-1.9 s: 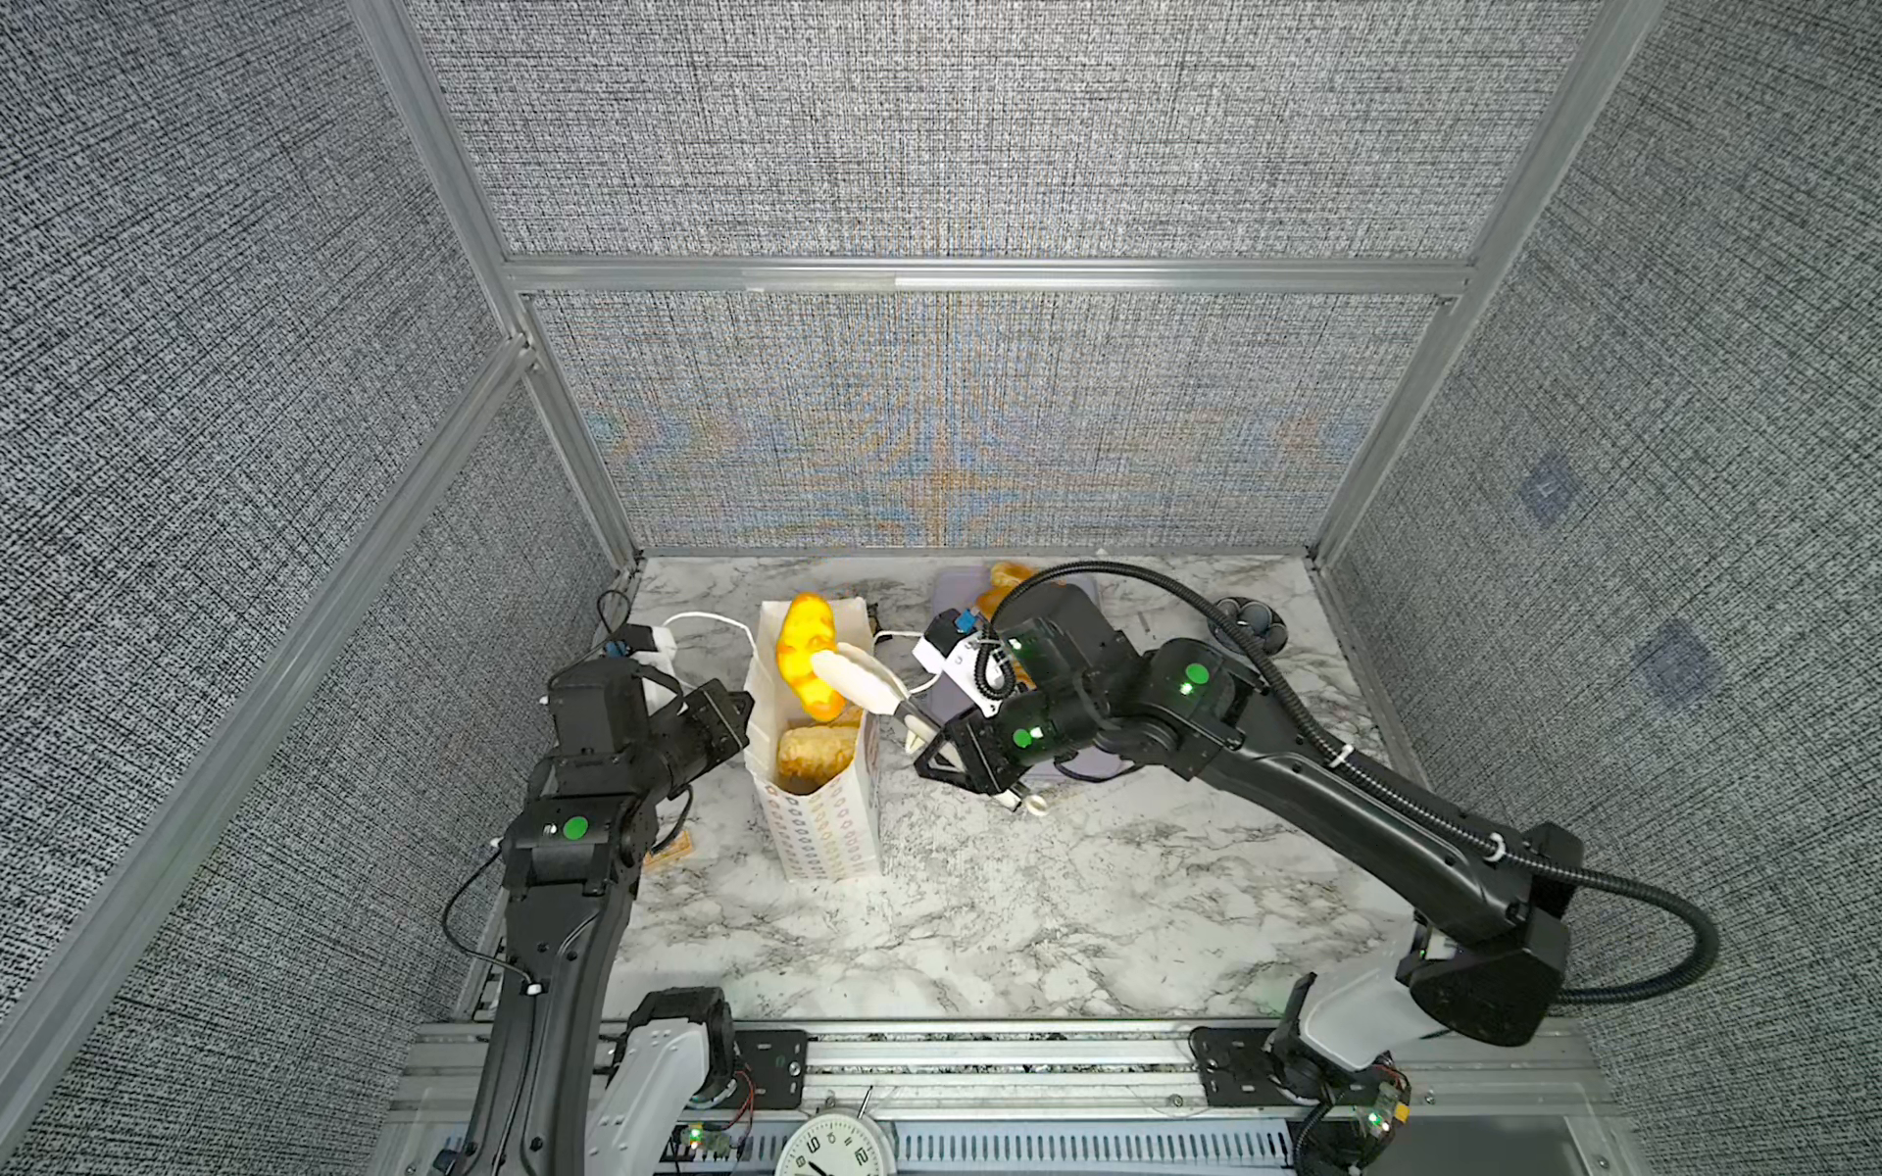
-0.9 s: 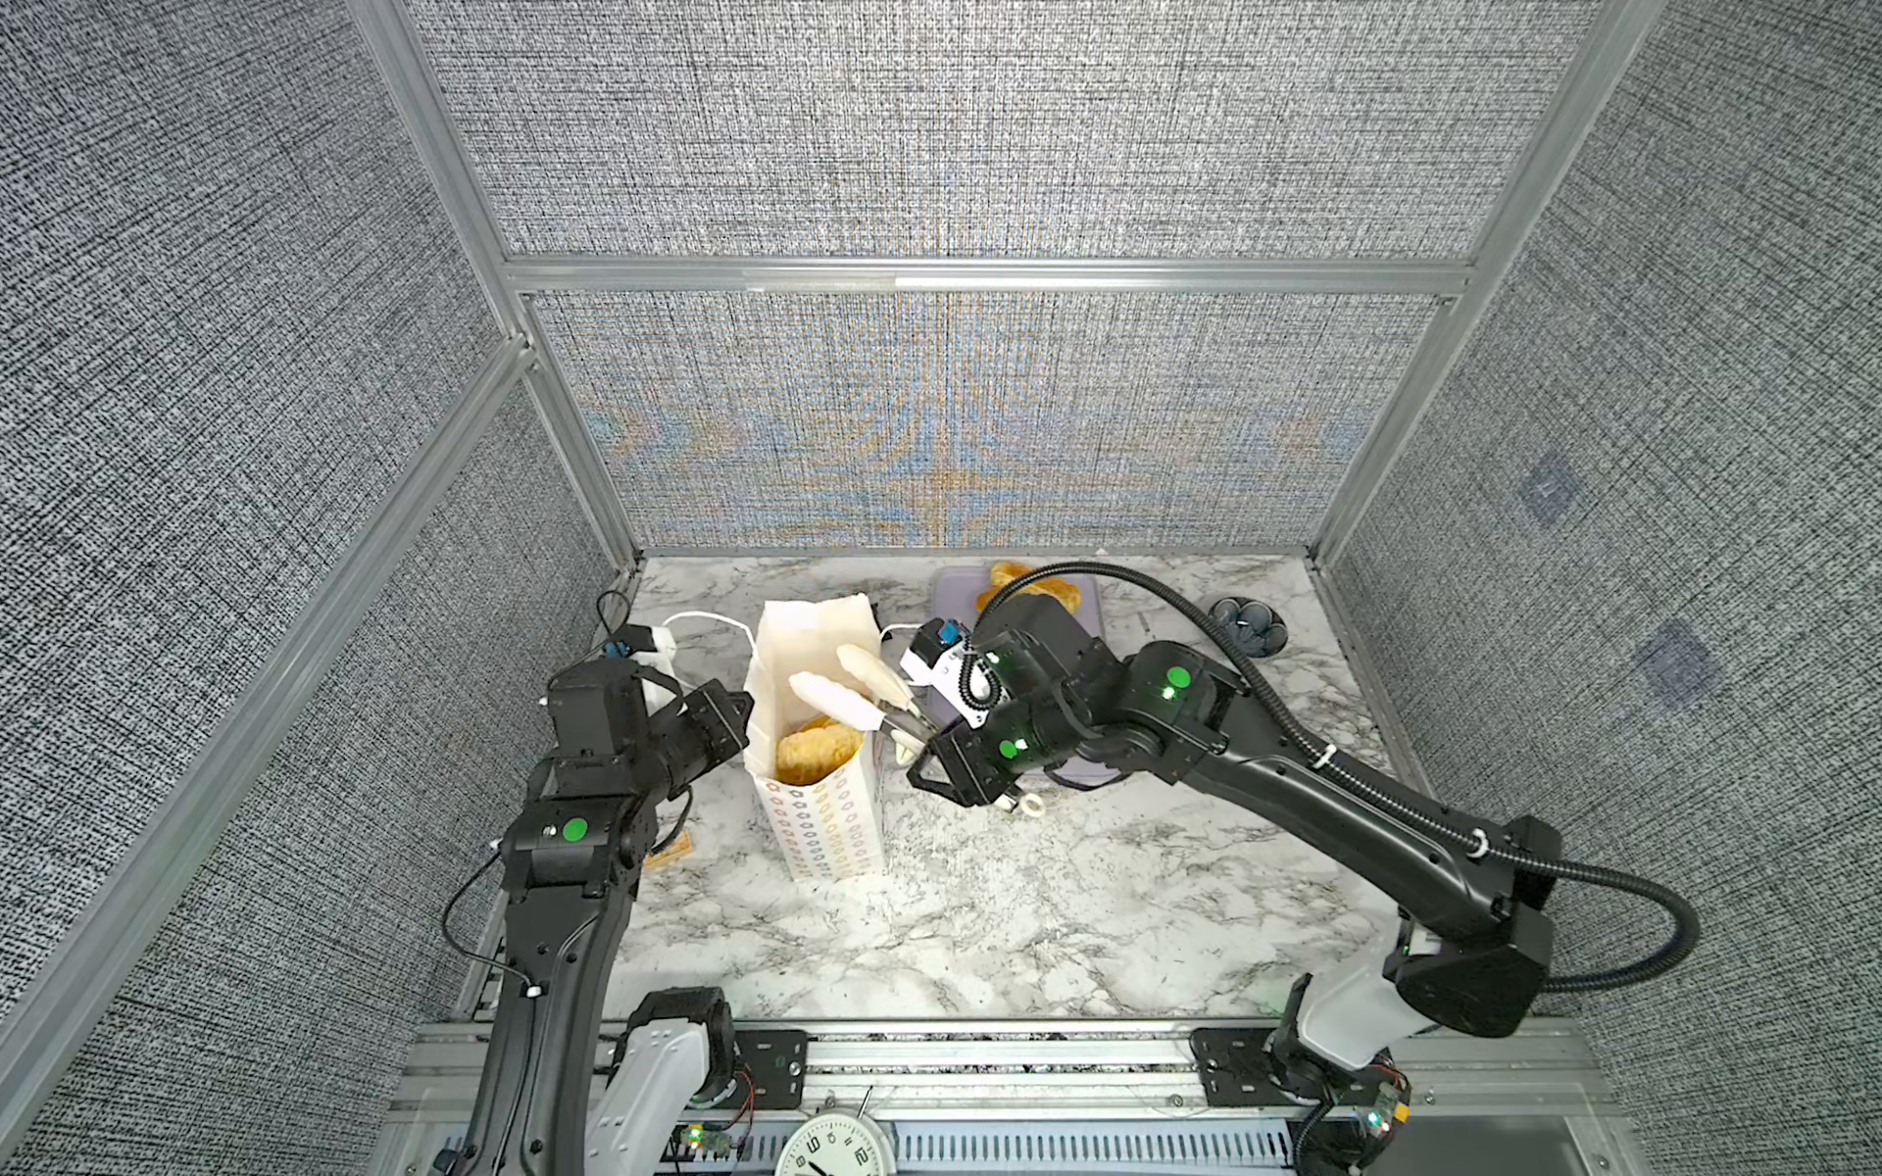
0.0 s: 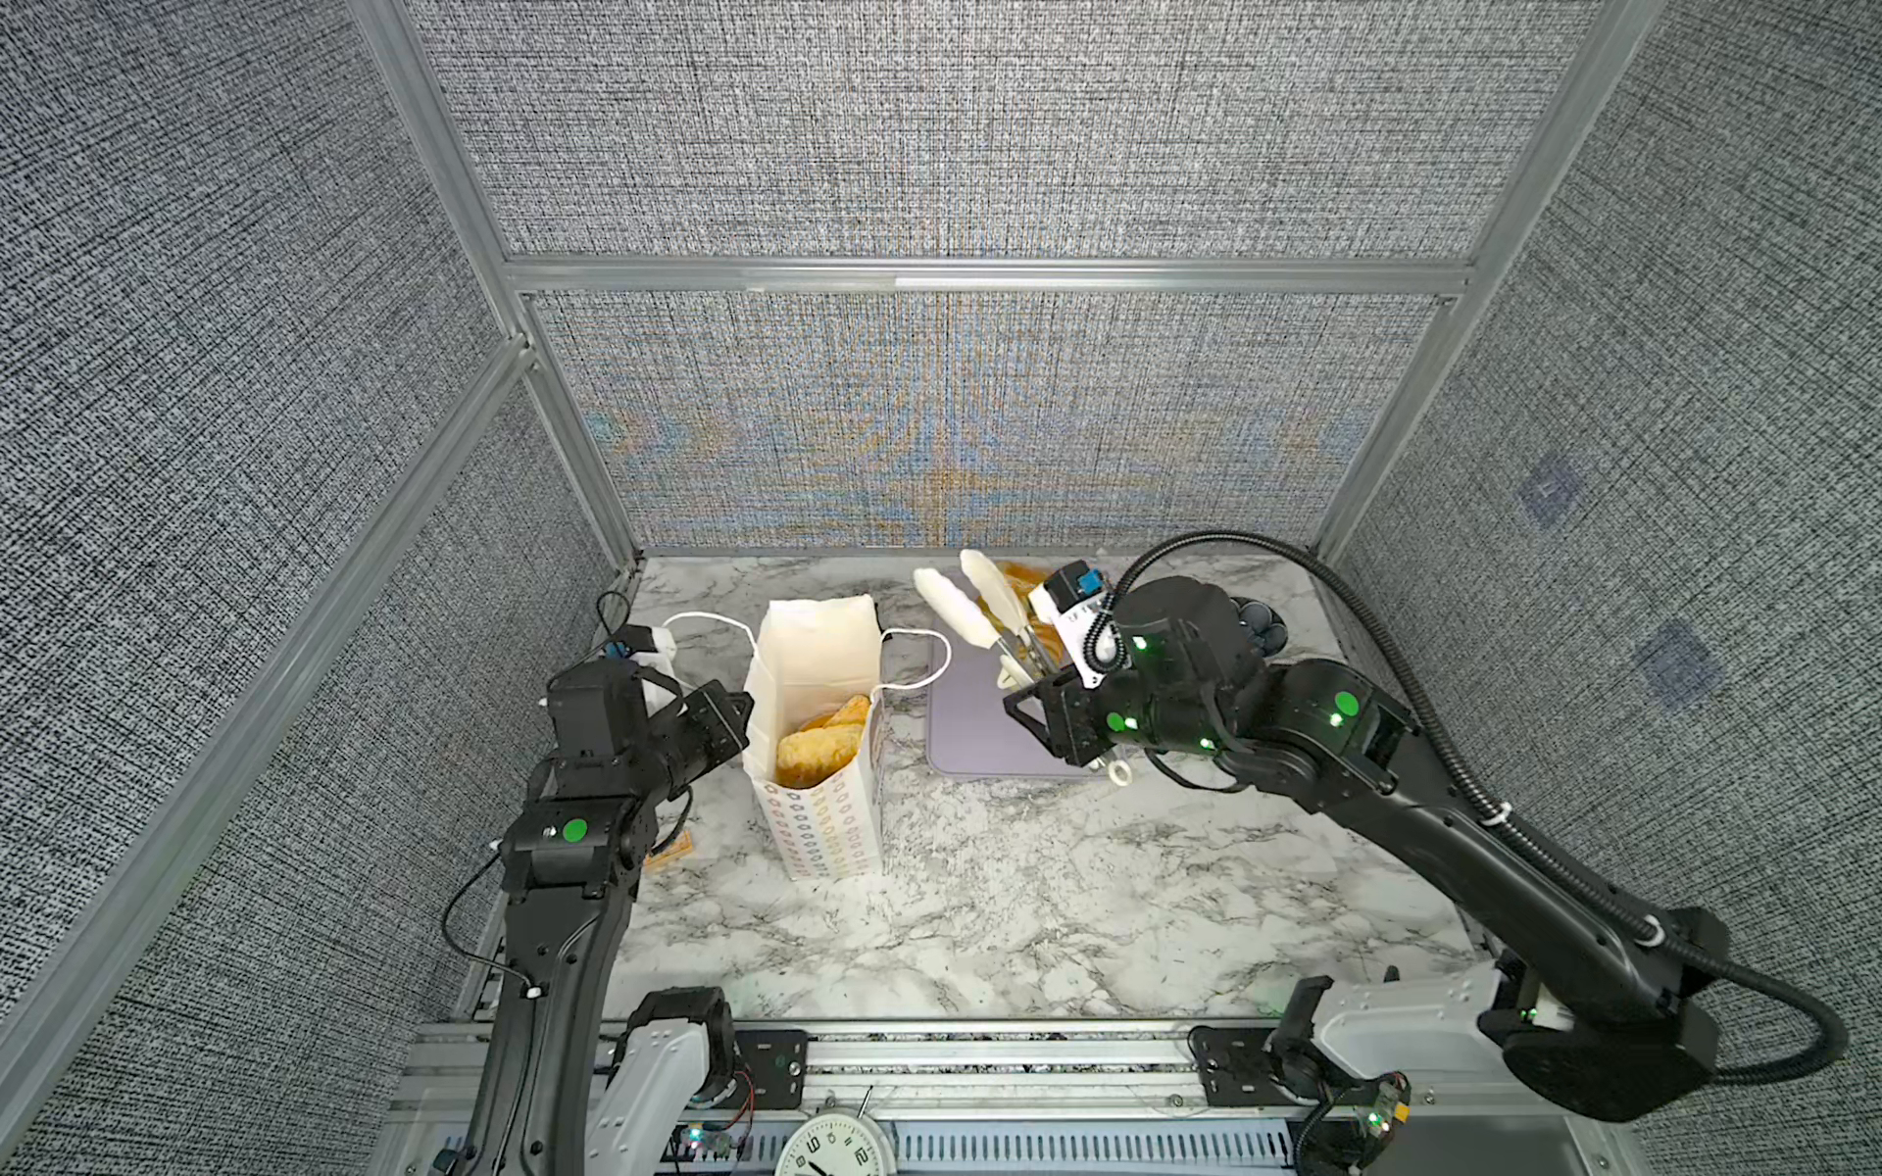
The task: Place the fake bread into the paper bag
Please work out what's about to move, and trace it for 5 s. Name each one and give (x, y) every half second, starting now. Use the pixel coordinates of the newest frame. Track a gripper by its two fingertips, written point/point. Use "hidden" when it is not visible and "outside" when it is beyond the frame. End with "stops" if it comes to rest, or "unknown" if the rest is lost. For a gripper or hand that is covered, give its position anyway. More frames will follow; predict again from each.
white-tipped tongs: (1009, 650) (1059, 660) (1086, 678) (1079, 696) (1067, 707) (1059, 709) (1056, 709) (1056, 709) (1065, 714) (1076, 713) (1085, 707)
robot's right gripper: (1007, 702)/(1036, 688) (1056, 695)/(1085, 692) (1067, 717)/(1094, 720) (1064, 736)/(1094, 742) (1052, 745)/(1088, 753) (1045, 741)/(1080, 749) (1037, 742)/(1072, 750) (1036, 743)/(1070, 750) (1045, 749)/(1071, 754) (1063, 755)/(1085, 760) (1071, 745)/(1092, 750)

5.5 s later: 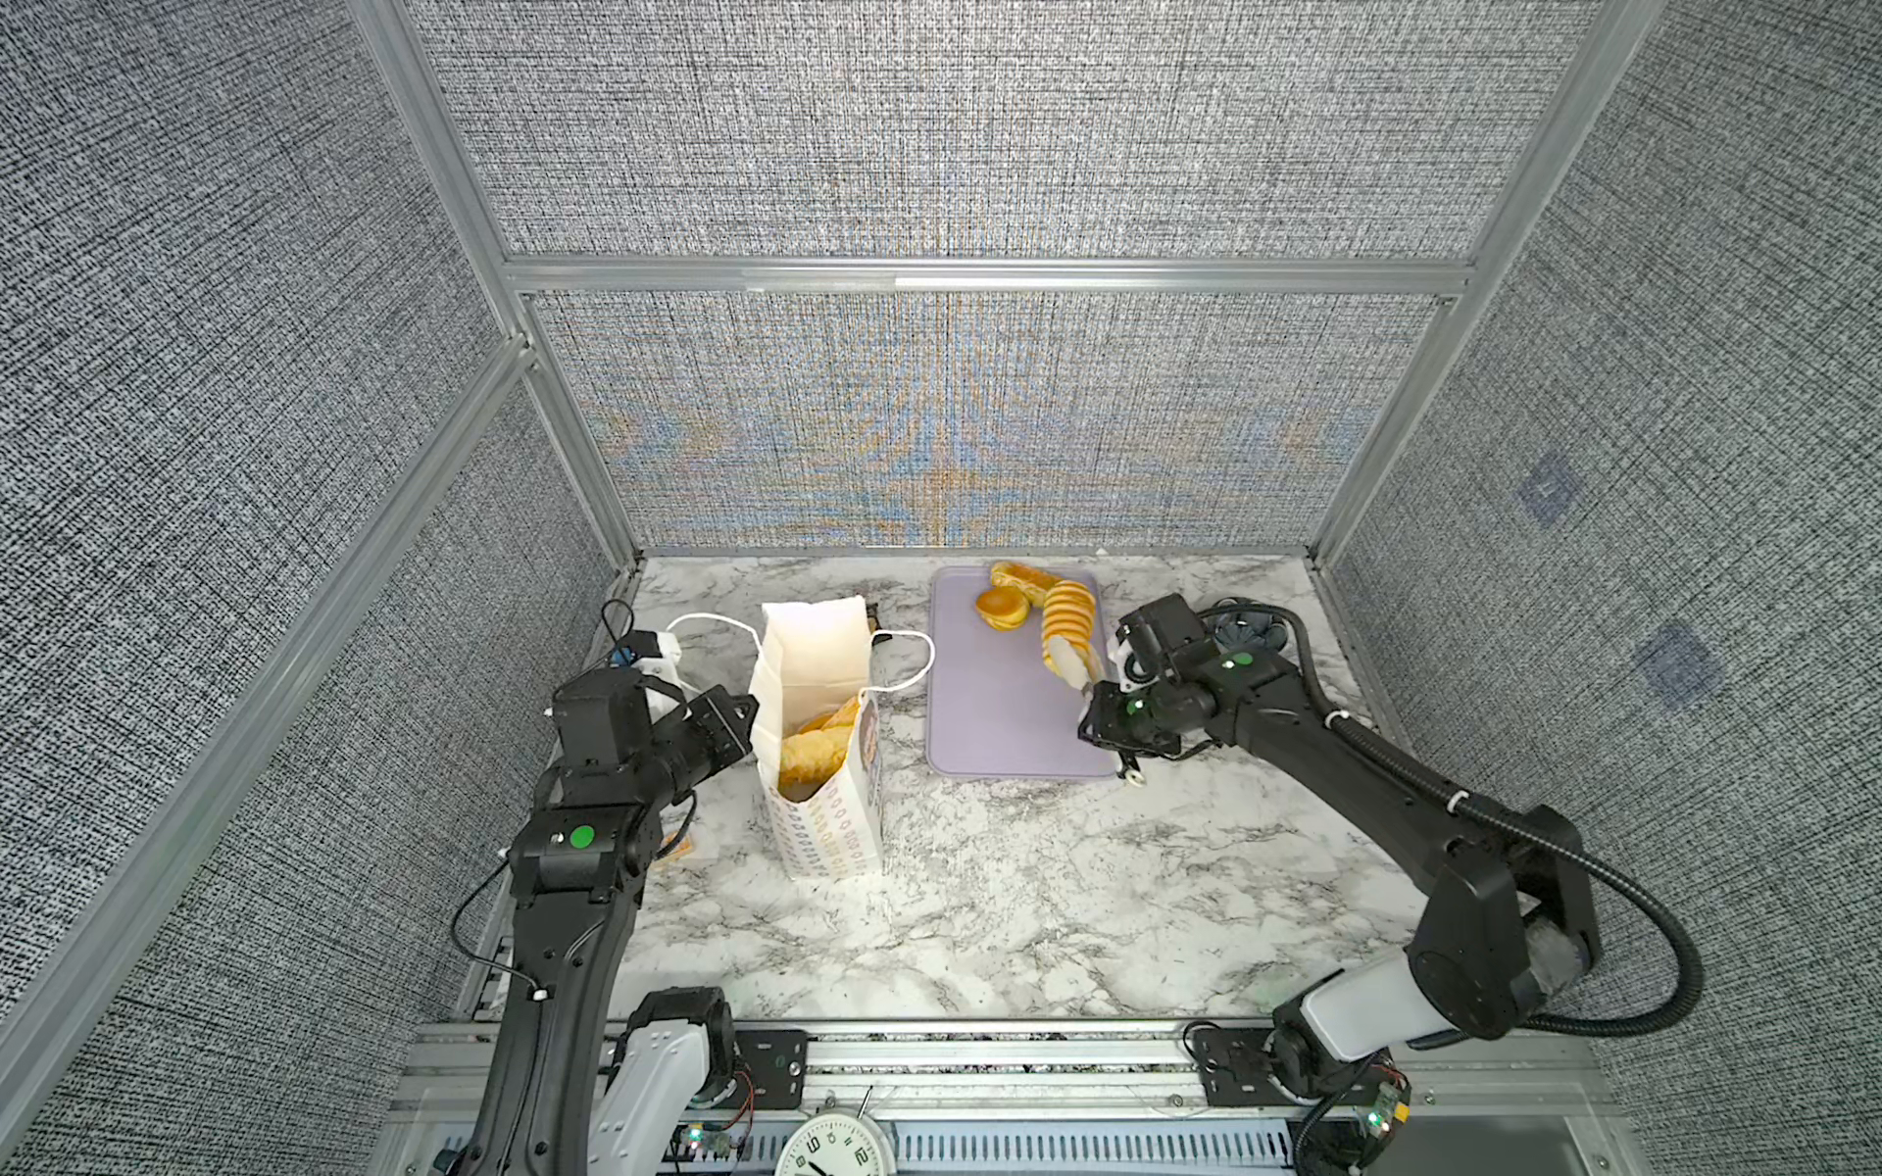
striped spiral bread: (1067, 626) (1065, 580) (1062, 556) (1045, 532) (1006, 528) (958, 533) (909, 554) (862, 594) (839, 622) (825, 637) (819, 644)
white-tipped tongs: (1094, 700) (1101, 673) (1105, 663) (1096, 652) (1067, 653) (1031, 661) (993, 686) (957, 719) (936, 744) (919, 754) (906, 756)
robot's right gripper: (1081, 733)/(1101, 737) (1085, 702)/(1105, 706) (1087, 695)/(1107, 698) (1080, 686)/(1098, 687) (1052, 689)/(1070, 687) (1017, 700)/(1035, 694) (982, 727)/(1000, 718) (951, 763)/(970, 752) (930, 787)/(949, 776) (917, 795)/(936, 783) (906, 801)/(930, 787)

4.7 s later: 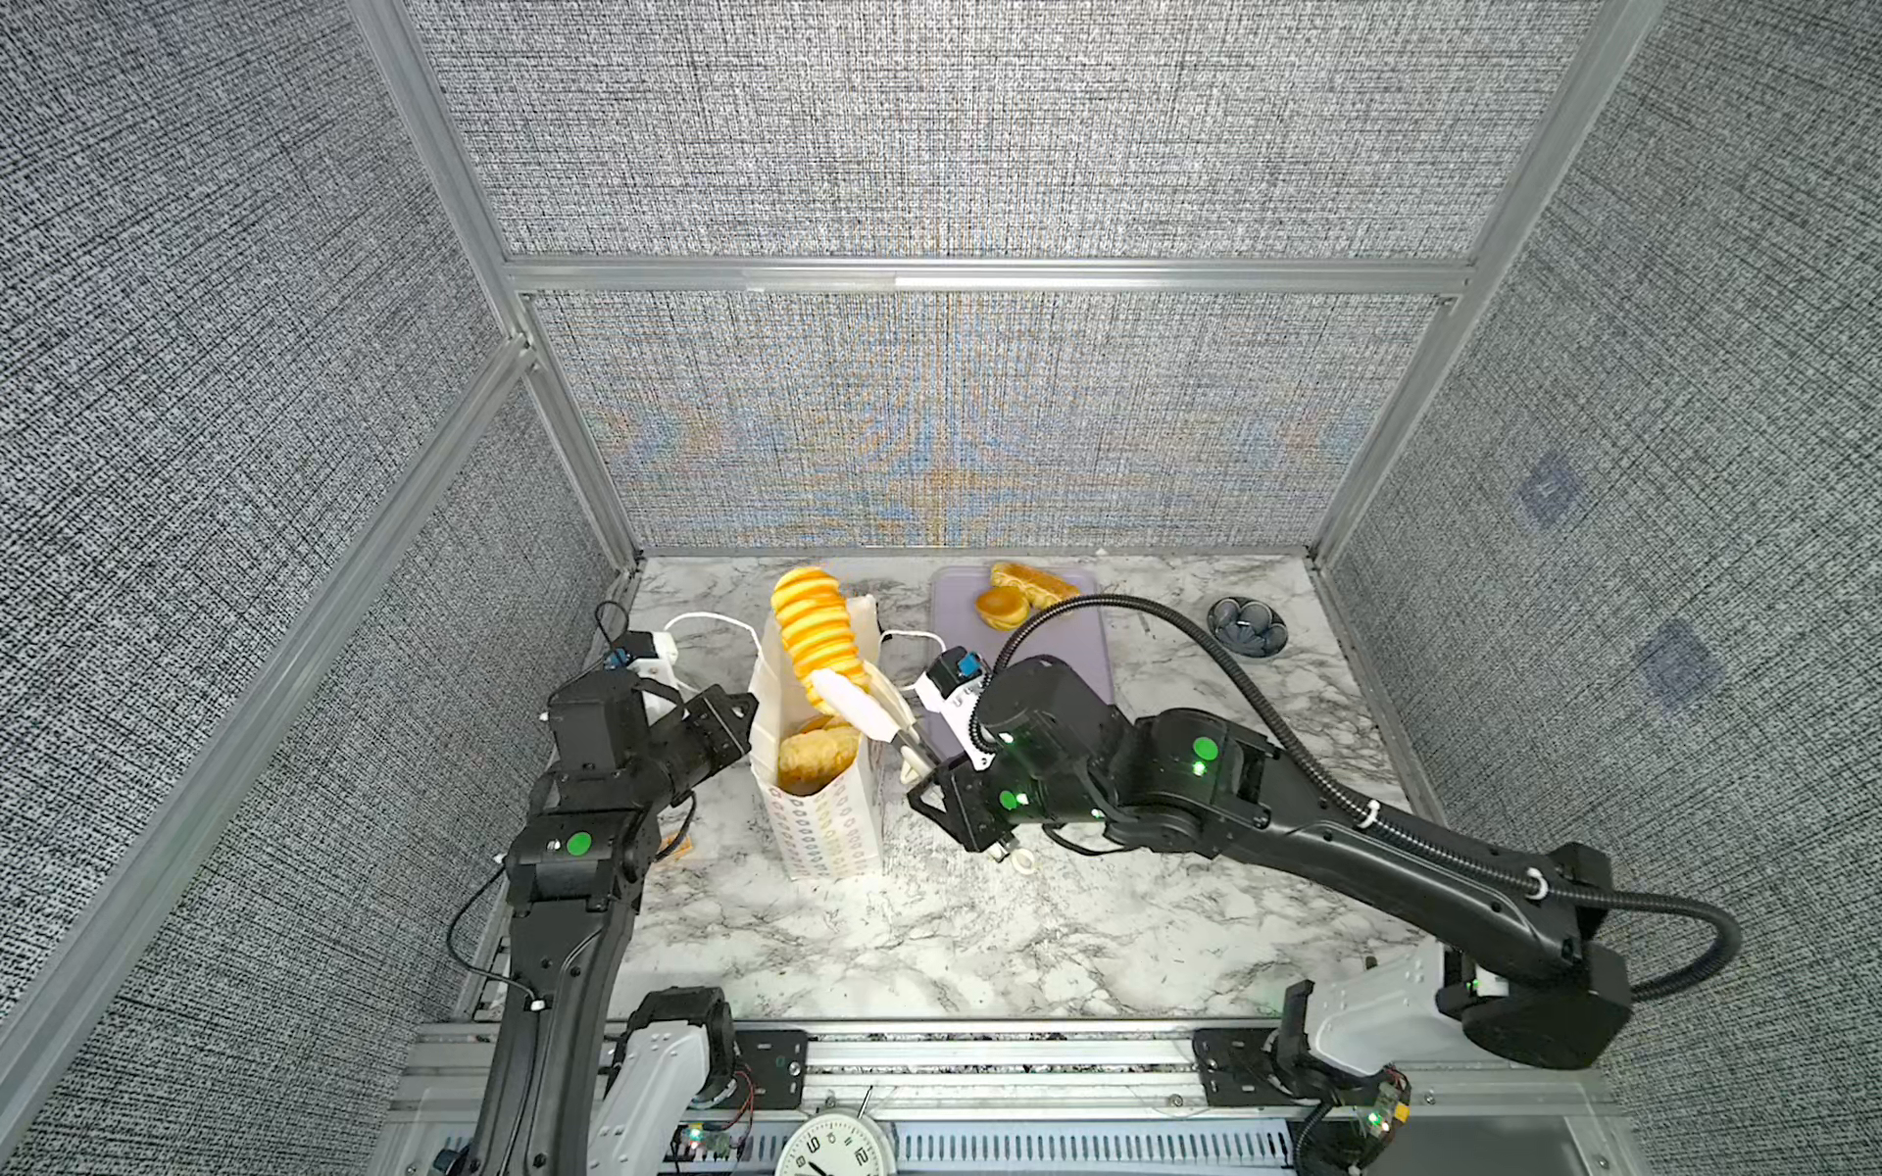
striped spiral bread: (820, 641) (818, 647) (810, 754) stops
white-tipped tongs: (912, 756) (903, 756) (901, 745) (932, 716) (1006, 675) (1079, 634) (1103, 625) (1093, 634) (1082, 640) (1071, 644) (1062, 642)
robot's right gripper: (912, 797)/(932, 785) (903, 803)/(929, 787) (898, 800)/(930, 781) (906, 764)/(937, 744) (963, 705)/(996, 687) (1061, 657)/(1094, 650) (1084, 670)/(1115, 669) (1071, 682)/(1100, 687) (1058, 683)/(1084, 693) (1044, 677)/(1069, 691) (1032, 669)/(1056, 684)

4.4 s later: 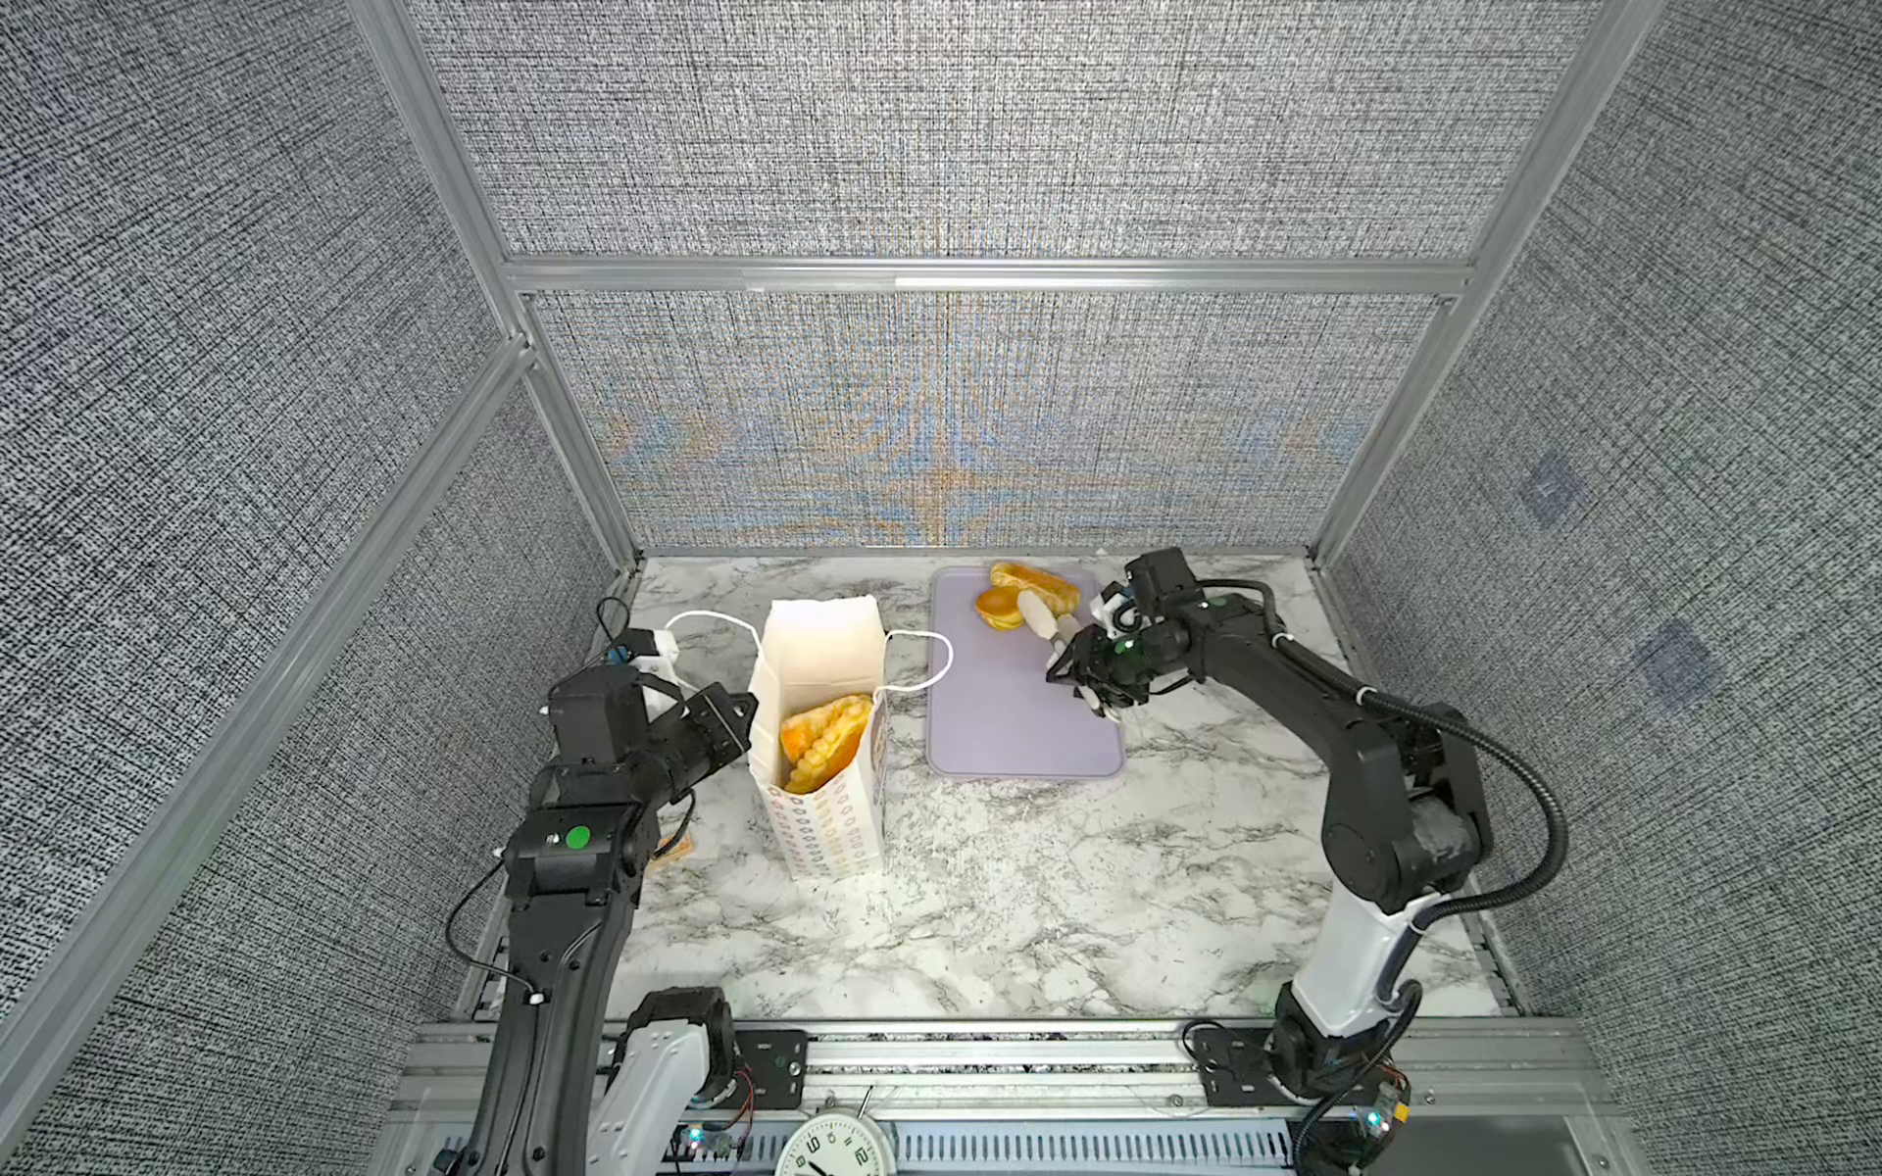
round orange tart: (1000, 609) (1000, 609) (1000, 609) (1000, 609) (1000, 609) (1006, 606) (1006, 594) (1015, 576) (1025, 544) (1018, 521) (984, 516)
white-tipped tongs: (1073, 644) (1063, 643) (1054, 641) (1050, 641) (1050, 643) (1053, 644) (1059, 638) (1070, 629) (1084, 613) (1082, 597) (1058, 599)
robot's right gripper: (1048, 678)/(1072, 692) (1034, 670)/(1058, 685) (1024, 665)/(1046, 681) (1022, 667)/(1040, 680) (1023, 667)/(1037, 677) (1027, 669)/(1039, 678) (1035, 667)/(1047, 674) (1048, 661)/(1062, 667) (1062, 644)/(1077, 650) (1065, 623)/(1080, 627) (1049, 620)/(1064, 623)

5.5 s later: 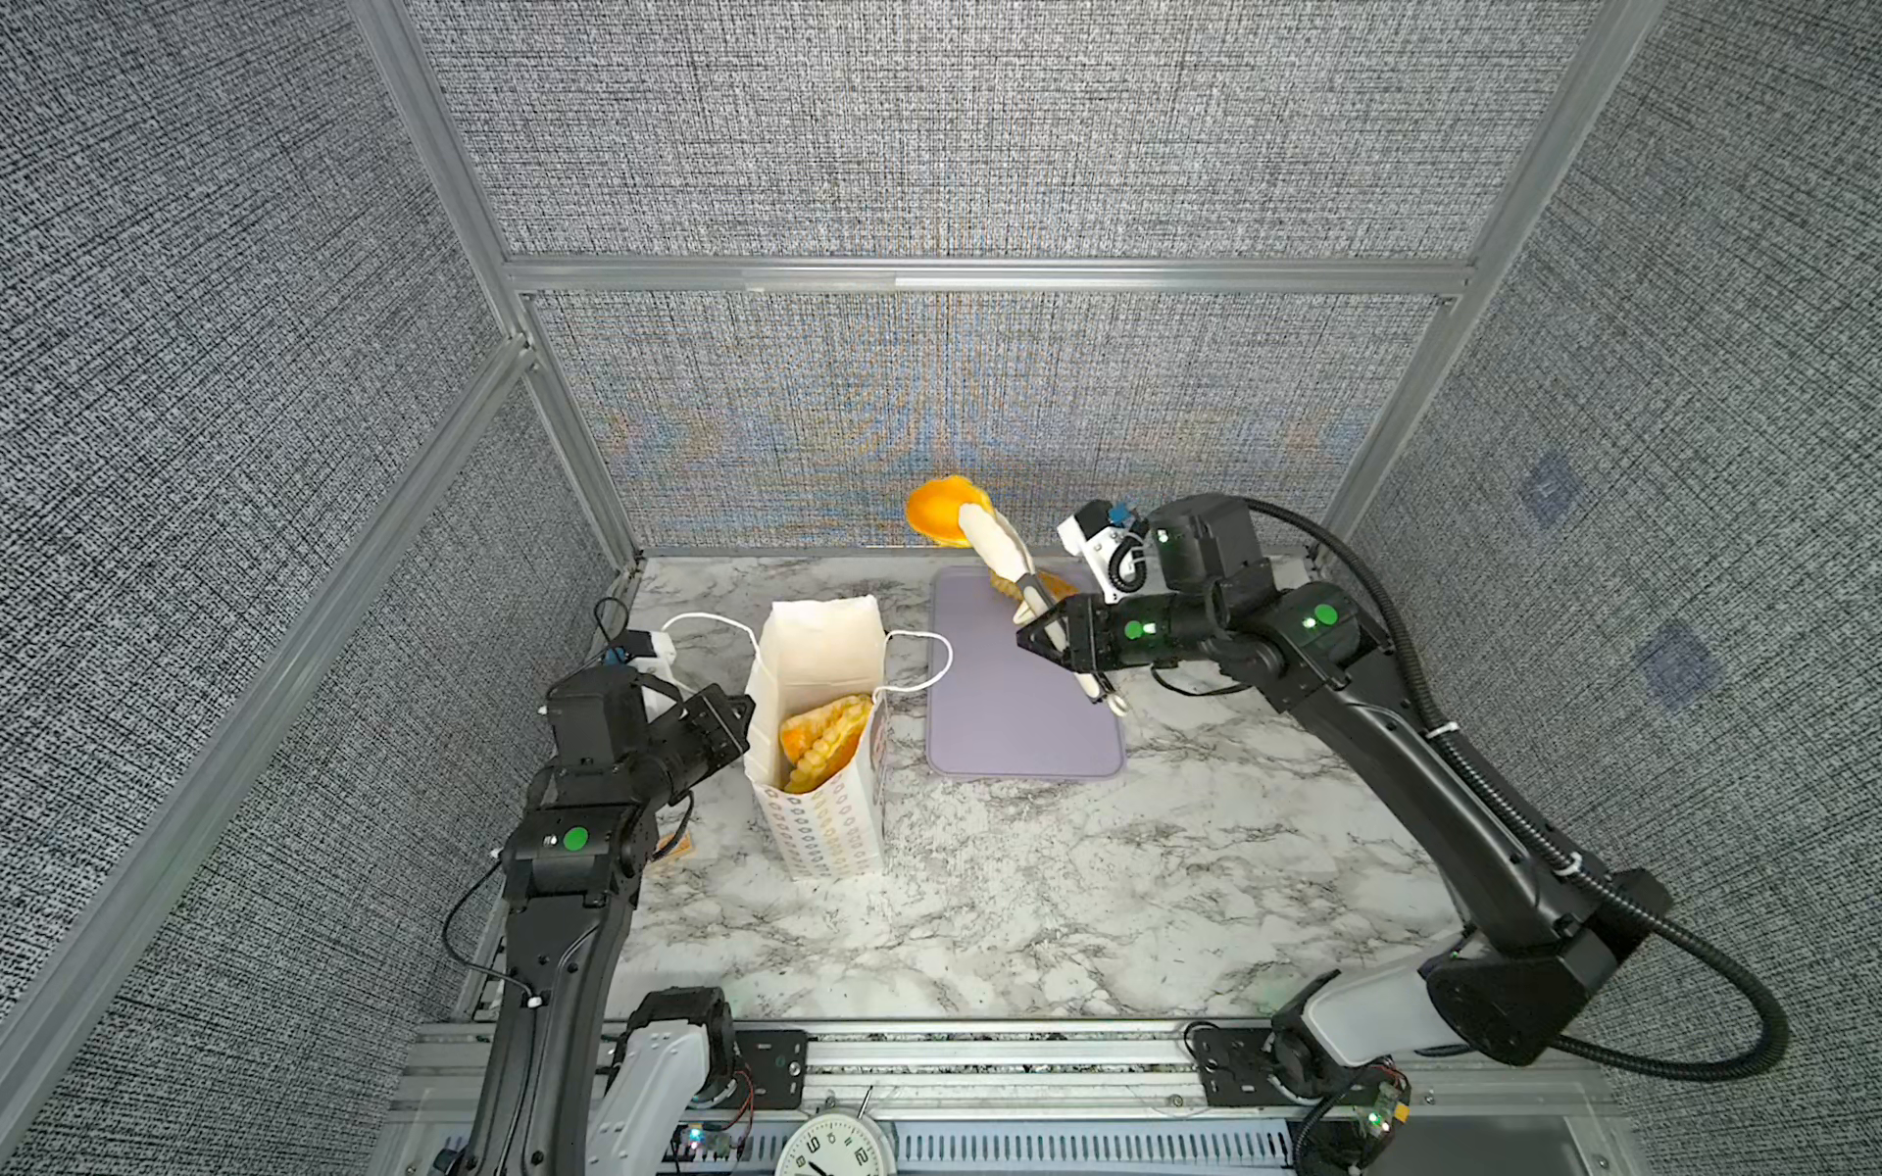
round orange tart: (950, 512) (903, 541) (873, 579) (844, 632) (842, 691) (832, 760) stops
white-tipped tongs: (1035, 600) (1009, 626) (988, 653) (962, 691) (947, 698) (947, 689) (963, 670) (1032, 630) (1082, 627) (1092, 647) (1099, 649)
robot's right gripper: (1020, 638)/(1034, 637) (994, 667)/(1008, 662) (981, 699)/(995, 691) (963, 734)/(978, 722) (952, 750)/(972, 733) (947, 747)/(970, 727) (958, 727)/(982, 707) (1026, 668)/(1053, 655) (1073, 669)/(1099, 668) (1081, 691)/(1105, 692) (1085, 688)/(1109, 691)

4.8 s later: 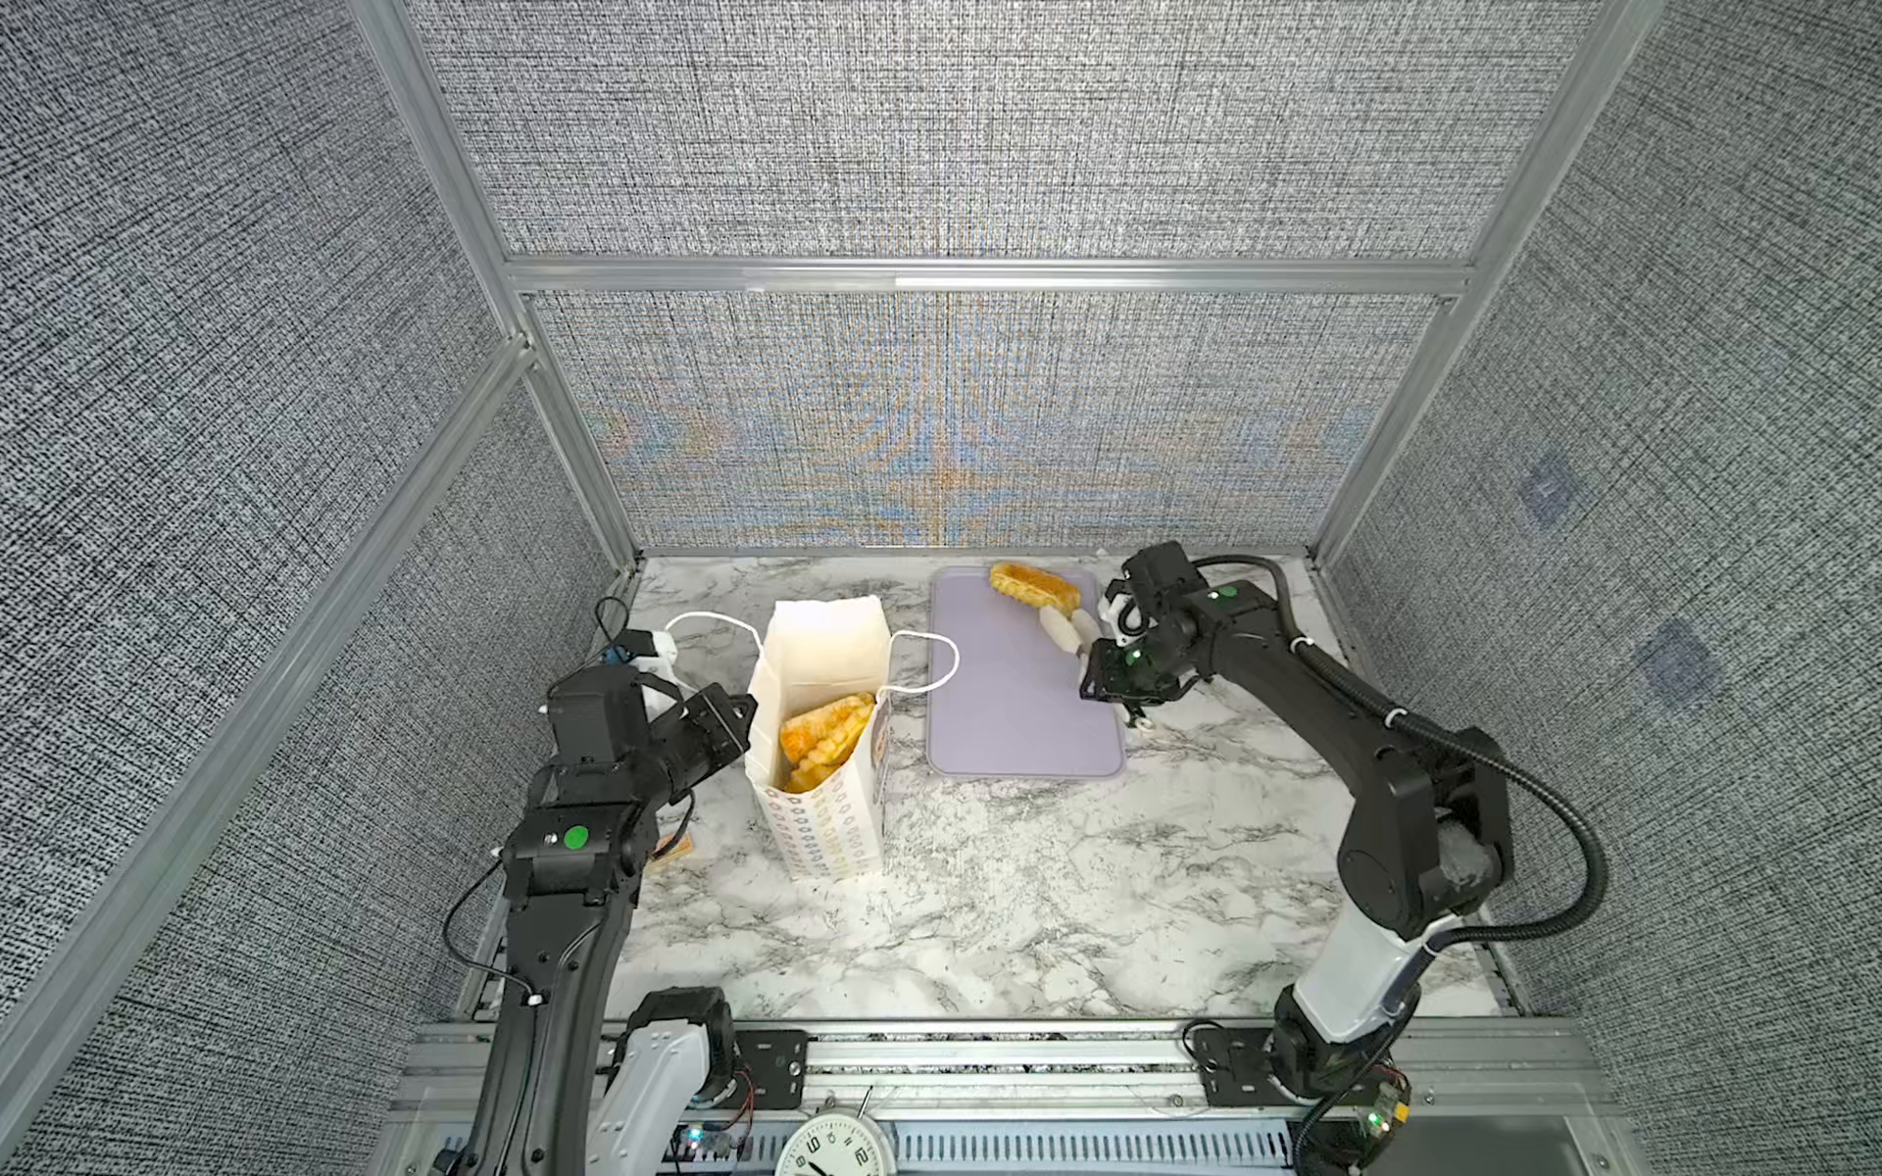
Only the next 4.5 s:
white-tipped tongs: (1094, 656) (1106, 638) (1111, 616) (1109, 605) (1104, 603) (1098, 603) (1085, 622) (1067, 633) (1050, 638) (1067, 638)
robot's right gripper: (1083, 693)/(1108, 696) (1091, 671)/(1115, 676) (1093, 645)/(1114, 654) (1090, 630)/(1109, 640) (1084, 628)/(1102, 639) (1078, 628)/(1096, 639) (1068, 651)/(1086, 661) (1036, 672)/(1055, 681) (1032, 668)/(1051, 676) (1050, 664)/(1069, 673)

